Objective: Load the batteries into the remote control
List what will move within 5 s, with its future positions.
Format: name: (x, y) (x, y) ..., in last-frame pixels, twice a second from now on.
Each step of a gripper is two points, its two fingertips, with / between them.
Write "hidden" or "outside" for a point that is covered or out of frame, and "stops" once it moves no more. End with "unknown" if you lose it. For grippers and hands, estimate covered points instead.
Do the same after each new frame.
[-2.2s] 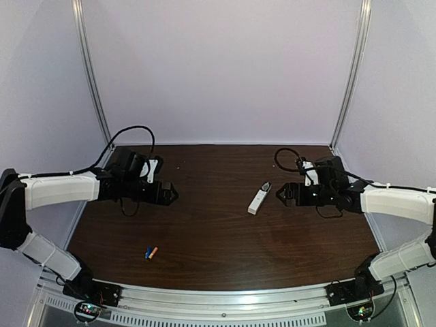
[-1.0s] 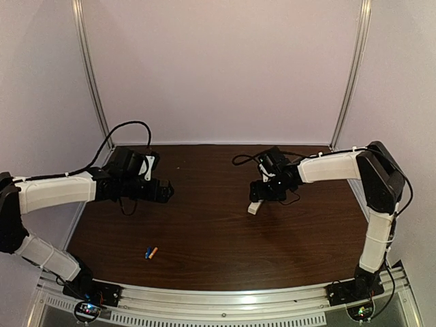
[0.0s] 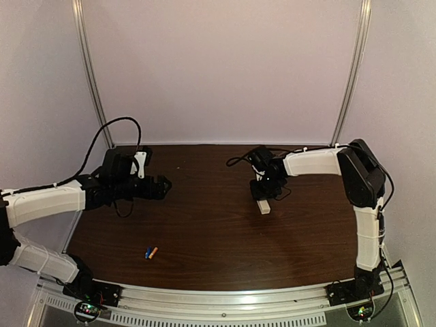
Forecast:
white remote control: (261, 198) (246, 145) (216, 130) (195, 137) (194, 135) (199, 143) (204, 167) (209, 195) (218, 205) (226, 208) (235, 187)
white battery cover: hidden hidden hidden hidden hidden (198, 145) (201, 166) (208, 192) (216, 203) (225, 206) (233, 185)
robot's left gripper: (148, 182)/(171, 185) (157, 166)/(174, 170) (187, 149)/(193, 162) (203, 157)/(204, 170) (204, 158)/(204, 163) (202, 159)/(205, 164) (195, 182)/(197, 190) (201, 216)/(200, 225) (206, 221)/(204, 230) (207, 215)/(205, 230) (181, 154)/(191, 170)
robot's right gripper: (257, 197)/(264, 196) (241, 144)/(246, 145) (208, 127)/(211, 128) (189, 137)/(191, 138) (189, 133)/(190, 133) (206, 127)/(214, 129) (235, 167)/(244, 153) (232, 200)/(236, 181) (234, 215)/(234, 202) (234, 213)/(235, 203) (252, 189)/(255, 179)

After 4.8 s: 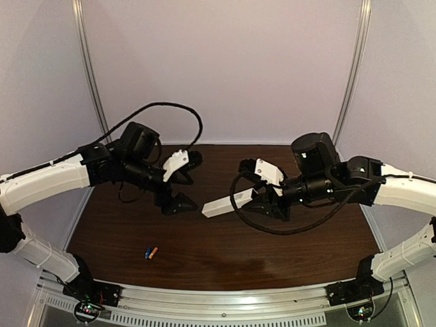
white remote control: (230, 203) (240, 170) (241, 162) (239, 163) (240, 159) (243, 158) (243, 158) (241, 159) (245, 157) (248, 156) (242, 161)
white battery cover: (229, 201) (238, 167) (239, 159) (237, 160) (238, 156) (242, 155) (242, 156) (240, 157) (244, 155) (247, 154) (242, 159)
robot's left gripper: (193, 183)/(198, 208) (198, 164)/(206, 169) (207, 156)/(208, 155) (212, 155)/(213, 154) (214, 158)/(214, 154) (214, 156)/(214, 153) (215, 156)/(213, 151) (220, 156)/(220, 153) (220, 158)/(217, 154) (216, 153)/(211, 148) (216, 154)/(211, 148)
robot's right gripper: (243, 207)/(245, 197) (255, 176)/(259, 166) (254, 172)/(259, 161) (251, 173)/(256, 162) (252, 169)/(257, 157) (256, 167)/(261, 156) (258, 169)/(263, 158) (255, 172)/(259, 161) (259, 174)/(264, 162) (265, 168)/(270, 156) (258, 174)/(263, 162)

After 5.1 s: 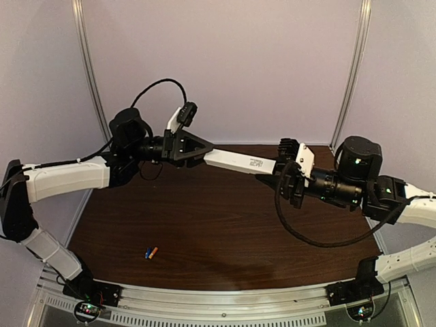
white remote control: (240, 162) (237, 162) (237, 165) (238, 168) (238, 171) (234, 182) (235, 186) (237, 188) (233, 189) (233, 190) (236, 193)
white battery cover: (240, 160) (237, 160) (237, 164) (238, 167) (238, 170) (233, 181) (234, 184) (236, 186) (231, 187) stops
robot's left gripper: (217, 153)/(213, 147) (221, 156)/(218, 152) (221, 159)/(218, 156) (222, 161)/(220, 158) (221, 167)/(219, 159) (201, 168)/(213, 170) (208, 179)/(214, 180) (210, 179)/(214, 179) (209, 181)/(212, 181) (208, 181)/(211, 181) (211, 182)/(212, 182)
robot's right gripper: (257, 175)/(261, 163) (253, 174)/(257, 162) (252, 181)/(258, 164) (252, 181)/(257, 168) (252, 183)/(256, 172) (246, 199)/(250, 191) (246, 203)/(251, 194) (249, 201)/(254, 192) (244, 201)/(249, 193) (244, 202)/(249, 193) (246, 205)/(251, 197)

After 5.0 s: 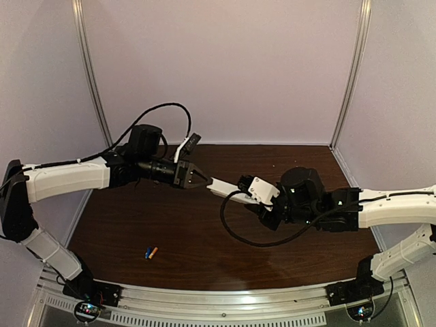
white remote control: (236, 193) (245, 195) (250, 197) (242, 204) (236, 208) (229, 213) (222, 220) (219, 219) (219, 208) (217, 179) (215, 175)
white battery cover: (232, 190) (210, 176) (195, 177) (193, 203) (193, 211) stops
robot's left gripper: (211, 182)/(212, 182) (203, 178)/(203, 178) (172, 175)/(172, 175) (175, 201)/(175, 201) (163, 201)/(174, 193) (176, 177)/(176, 196) (193, 196)/(189, 223) (203, 217)/(201, 232) (203, 208)/(204, 218) (202, 181)/(207, 189) (202, 180)/(207, 188)
robot's right gripper: (246, 205)/(251, 197) (249, 206)/(254, 197) (260, 210)/(265, 202) (254, 216)/(258, 208) (252, 222)/(256, 212) (245, 222)/(246, 212) (239, 229)/(239, 219) (238, 229)/(238, 219) (239, 218)/(246, 191) (248, 166)/(262, 166) (234, 163)/(245, 170)

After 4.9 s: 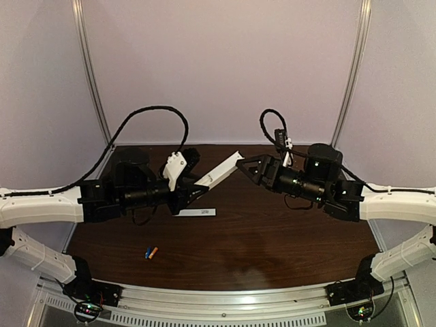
white remote control: (215, 175) (215, 176) (217, 176) (241, 179) (248, 188) (244, 198) (243, 200) (243, 200) (244, 200) (243, 202) (237, 212)
blue battery: (148, 253) (148, 253) (148, 253) (148, 253) (148, 253) (148, 253) (148, 253) (148, 253) (144, 254) (146, 234) (181, 183)
robot's left gripper: (202, 180)/(207, 187) (203, 181)/(208, 189) (205, 183)/(210, 190) (173, 178)/(189, 192) (147, 230)/(159, 233) (147, 247)/(152, 248) (147, 249)/(151, 250) (147, 250)/(149, 250) (146, 250)/(149, 251) (139, 247)/(141, 248) (179, 177)/(180, 178)
robot's right gripper: (237, 163)/(249, 170) (232, 162)/(238, 168) (234, 160)/(237, 164) (255, 165)/(258, 168) (262, 174)/(265, 176) (256, 183)/(259, 184) (254, 185)/(257, 186) (255, 185)/(258, 186) (255, 184)/(258, 185) (255, 184)/(258, 186) (247, 196)/(250, 198)

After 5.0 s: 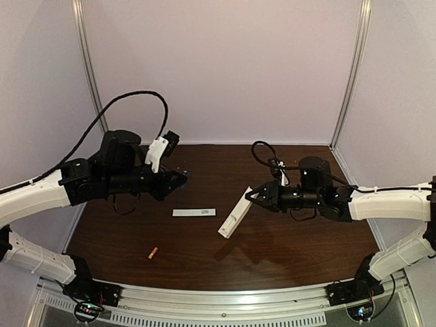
blue battery: (184, 180) (223, 211) (225, 214) (224, 215) (224, 216) (225, 213) (226, 213) (228, 215) (230, 215) stops
robot's left gripper: (184, 178)/(185, 179) (222, 208)/(223, 210) (225, 213)/(226, 215) (223, 212)/(225, 214) (223, 214)/(224, 216) (224, 210)/(225, 212) (224, 211)/(226, 213) (226, 212)/(227, 214) (228, 213)/(229, 215) stops

